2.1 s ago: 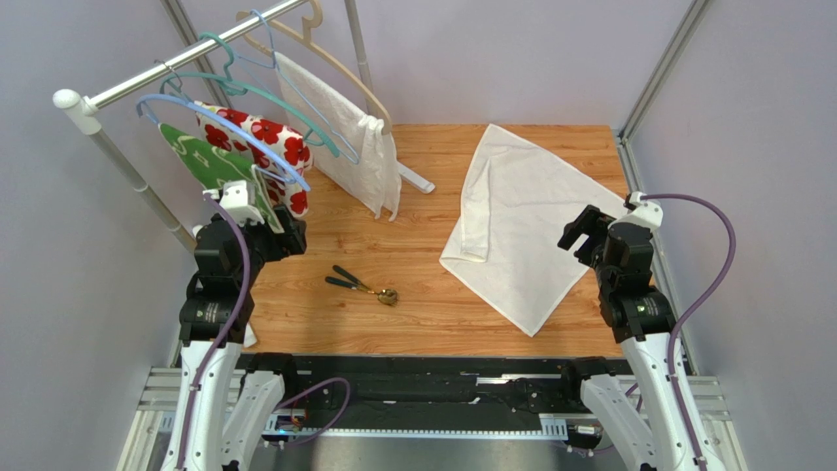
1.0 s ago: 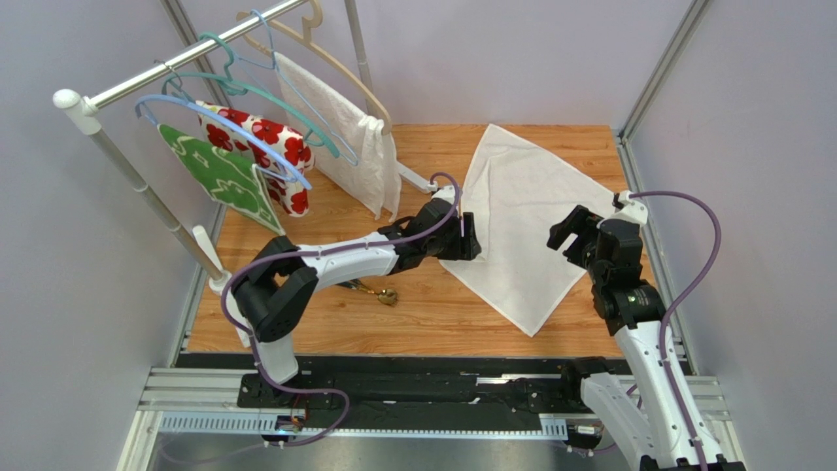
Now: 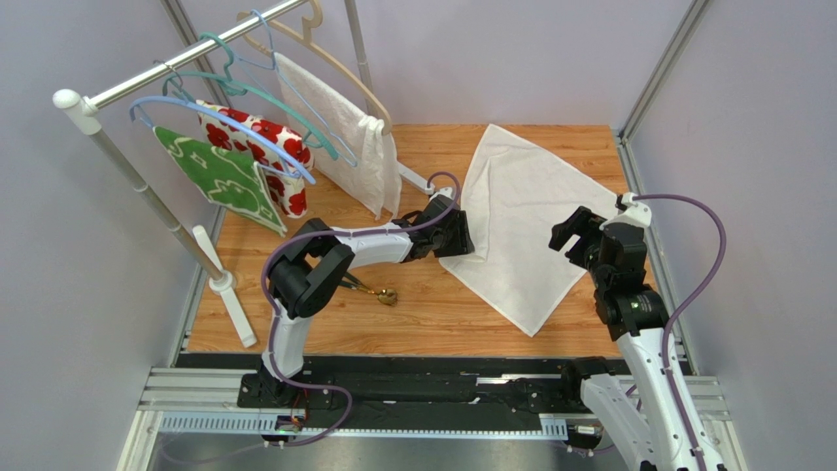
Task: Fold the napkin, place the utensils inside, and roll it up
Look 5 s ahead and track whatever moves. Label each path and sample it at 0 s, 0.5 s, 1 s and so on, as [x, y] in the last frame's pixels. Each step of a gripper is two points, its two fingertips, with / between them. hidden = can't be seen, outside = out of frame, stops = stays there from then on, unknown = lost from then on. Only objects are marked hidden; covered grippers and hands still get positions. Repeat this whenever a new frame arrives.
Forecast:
robot's left gripper: [459, 250]/[474, 248] [468, 250]/[475, 249] [460, 239]/[460, 239] [411, 218]/[411, 218] [391, 220]/[410, 223] [423, 225]/[448, 231] [505, 262]/[520, 275] [552, 324]/[558, 339] [544, 325]/[550, 340] [547, 325]/[551, 332] [553, 330]/[553, 330]
robot's right gripper: [555, 228]/[586, 242] [556, 228]/[587, 242] [556, 228]/[587, 242] [528, 234]/[555, 247] [524, 253]/[550, 270] [536, 237]/[557, 258] [561, 215]/[582, 238] [623, 199]/[644, 227] [615, 201]/[635, 228] stops

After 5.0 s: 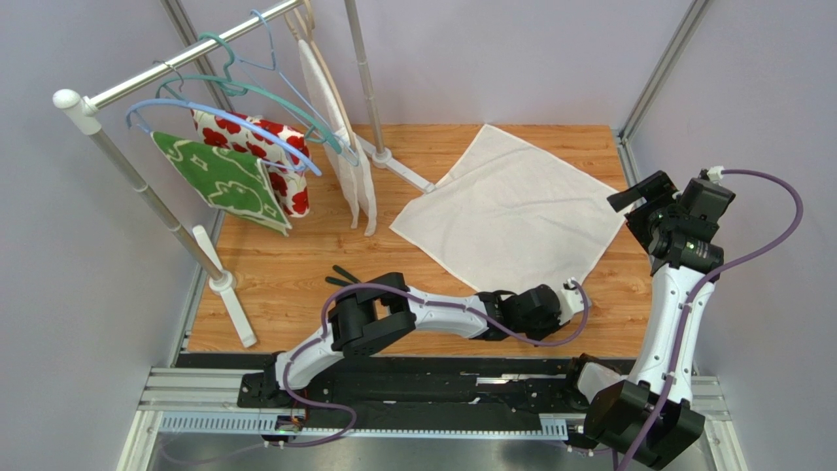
white cloth napkin: [514, 221] [514, 233] [514, 239] [513, 236] stops
robot's left gripper: [553, 330]/[553, 330] [524, 353]/[524, 353] [535, 339]/[535, 339] [522, 249]/[522, 249] [501, 229]/[517, 247] [404, 182]/[437, 201] [342, 190]/[378, 203] [334, 199]/[369, 210] stops
robot's right gripper: [612, 198]/[632, 225] [612, 197]/[633, 224] [614, 198]/[634, 225] [592, 219]/[610, 243] [539, 242]/[560, 259] [503, 225]/[522, 238] [509, 223]/[525, 226] [505, 224]/[520, 227] [502, 230]/[514, 231] [506, 231]/[512, 232] [509, 229]/[513, 229]

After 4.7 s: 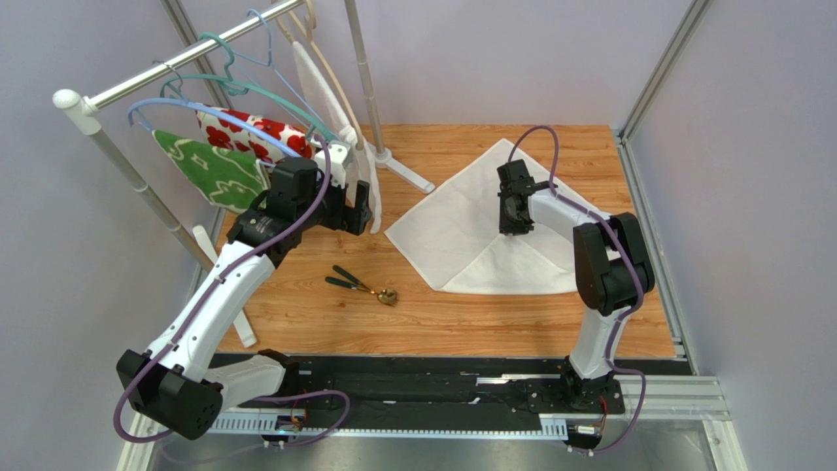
white cloth napkin: [511, 230] [511, 230] [511, 230] [511, 229] [511, 223] [511, 214] [509, 208] [508, 203] [507, 201] [507, 202] [505, 209]
robot's right gripper: [508, 232]/[514, 233] [505, 229]/[512, 229] [505, 231]/[508, 231] [507, 227]/[508, 227] [511, 198]/[511, 198] [513, 166]/[513, 166] [512, 152]/[512, 153] [510, 145]/[510, 145] [496, 157]/[512, 164] [500, 161]/[520, 167] [494, 214]/[517, 216]

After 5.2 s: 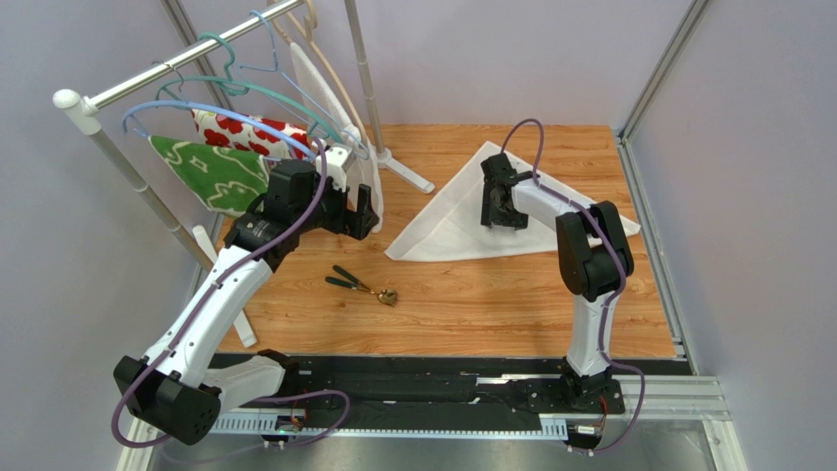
white cloth napkin: [504, 213] [504, 257] stops
robot's right gripper: [493, 227]/[516, 228] [489, 274]/[514, 276] [491, 203]/[508, 204] [486, 211]/[498, 210] [484, 207]/[491, 206] [488, 206]/[490, 206] [488, 206]/[493, 205] [491, 206]/[496, 206] [492, 205]/[498, 206] [496, 206]/[497, 206] [504, 196]/[504, 196]

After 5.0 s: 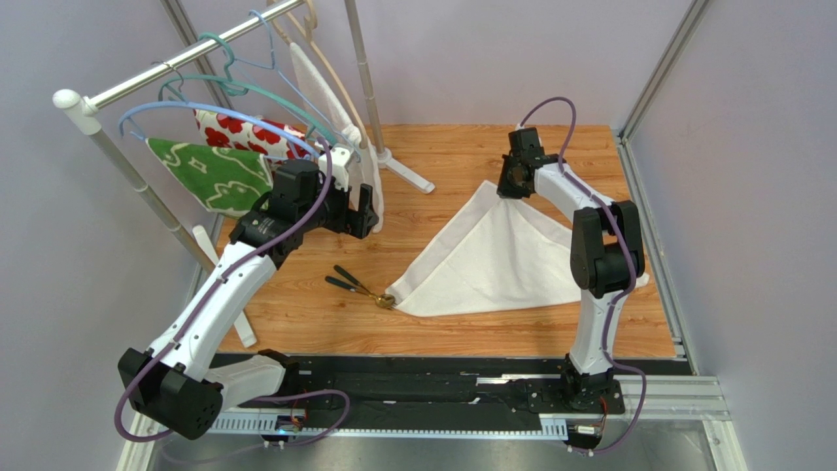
white cloth napkin: [506, 256] [507, 250] [505, 240] [503, 231] [502, 229] [502, 229] [504, 229] [506, 229] [503, 223] [500, 215] [498, 212]
robot's left gripper: [344, 206]/[376, 218] [340, 205]/[373, 216] [333, 202]/[367, 212] [335, 206]/[369, 214] [361, 243]/[392, 242] [375, 259]/[402, 254] [368, 275]/[394, 269] [354, 286]/[381, 280] [356, 249]/[385, 246] [366, 269]/[394, 267] [367, 264]/[394, 263]
robot's right gripper: [504, 195]/[504, 195] [498, 182]/[498, 182] [492, 171]/[492, 171] [486, 167]/[486, 167] [484, 173]/[484, 173] [485, 177]/[485, 177] [493, 176]/[493, 176] [496, 171]/[496, 171] [491, 149]/[491, 149] [484, 157]/[484, 158] [480, 151]/[480, 151]

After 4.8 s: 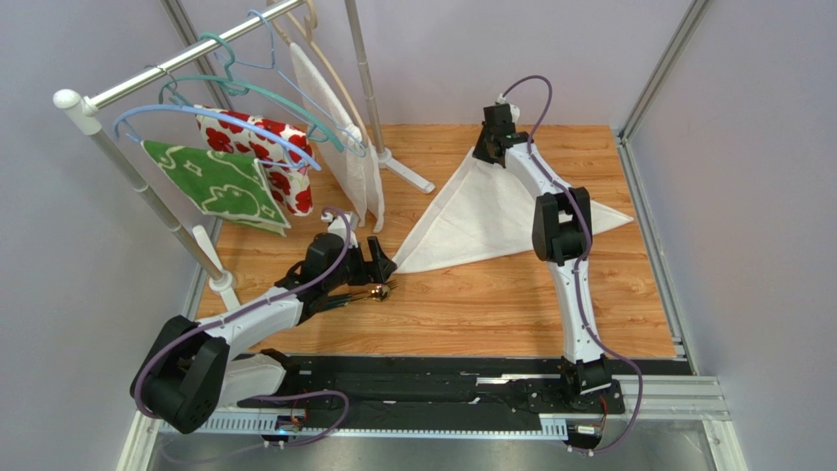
white cloth napkin: [500, 215] [494, 207] [492, 203] [490, 196] [490, 196] [488, 192] [488, 192] [488, 192] [490, 193] [518, 201] [519, 201]
robot's left gripper: [368, 266]/[395, 265] [366, 264]/[394, 263] [366, 265]/[393, 264] [366, 265]/[393, 264] [365, 266]/[393, 264] [365, 270]/[393, 269] [365, 268]/[393, 267] [370, 255]/[398, 256] [387, 239]/[415, 243] [426, 242]/[452, 248] [438, 264]/[453, 267]
robot's right gripper: [481, 155]/[481, 155] [478, 142]/[478, 142] [475, 136]/[475, 136] [472, 128]/[472, 128] [470, 133]/[470, 133] [469, 127]/[469, 127] [459, 129]/[476, 144] [474, 150]/[495, 163] [491, 189]/[512, 203] [534, 194]/[553, 211] [513, 194]/[534, 207]

